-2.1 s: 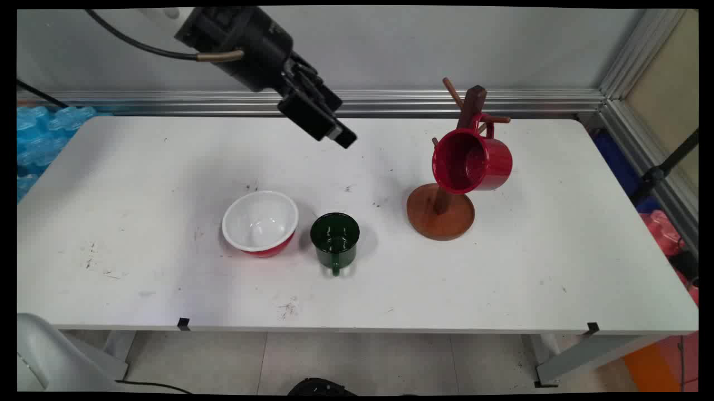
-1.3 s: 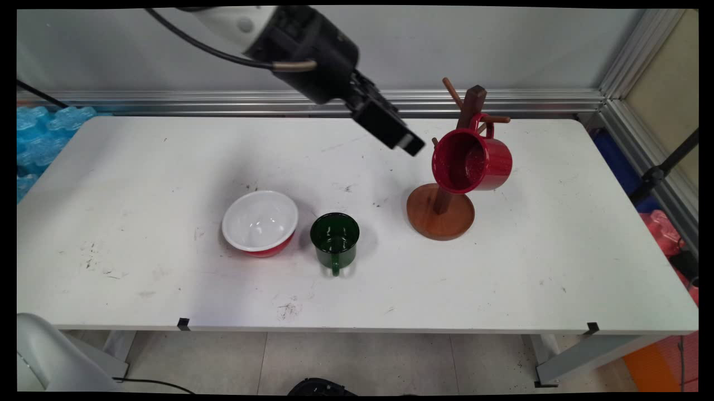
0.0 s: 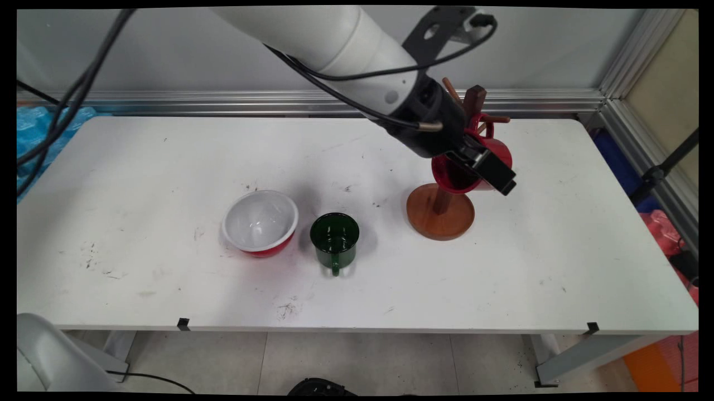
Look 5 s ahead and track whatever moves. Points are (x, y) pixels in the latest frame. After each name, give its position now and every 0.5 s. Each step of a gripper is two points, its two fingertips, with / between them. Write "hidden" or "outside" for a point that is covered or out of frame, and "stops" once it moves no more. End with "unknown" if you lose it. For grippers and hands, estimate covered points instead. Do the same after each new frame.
red mug: (473, 159) (473, 159) (474, 162) (473, 165) (469, 164) (470, 159) (472, 154) (478, 152) (485, 150) (492, 152) (499, 155)
robot gripper: (510, 188)/(477, 151) (519, 196)/(481, 158) (509, 191)/(488, 169) (503, 190)/(489, 175) (500, 188)/(487, 174) (501, 182)/(487, 169) (503, 175)/(489, 163) (509, 172)/(495, 161) (517, 171)/(504, 160) (526, 170)/(512, 161) (534, 172)/(521, 163)

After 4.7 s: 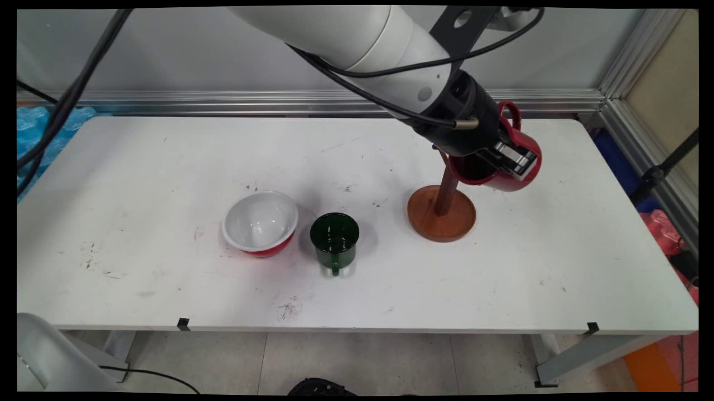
red mug: (495, 153) (502, 157) (497, 162) (473, 164) (432, 158) (382, 146) (347, 133) (325, 124) (315, 133) (312, 148) (314, 162)
robot gripper: (530, 170)/(517, 162) (538, 173)/(524, 165) (531, 179)/(518, 169) (501, 182)/(489, 170) (453, 177)/(444, 165) (396, 168)/(390, 156) (356, 156)/(351, 145) (332, 148)/(328, 137) (320, 155)/(316, 145) (319, 166)/(316, 156) (323, 179)/(321, 169)

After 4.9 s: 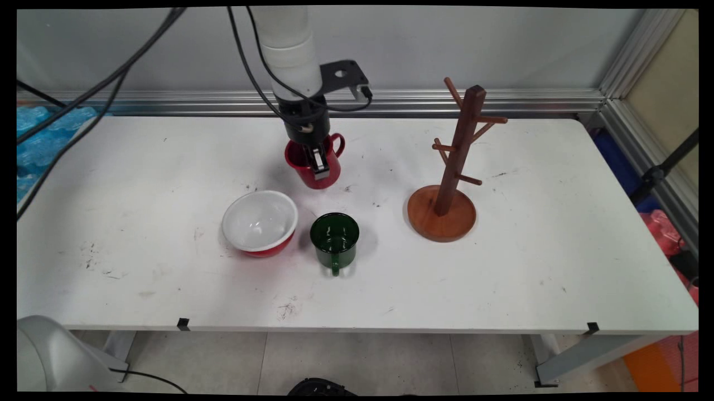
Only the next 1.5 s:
red mug: (314, 160) (317, 171) (320, 178) (325, 178)
robot gripper: (322, 178)/(320, 168) (325, 187)/(323, 177) (329, 194)/(327, 184) (334, 200)/(328, 178)

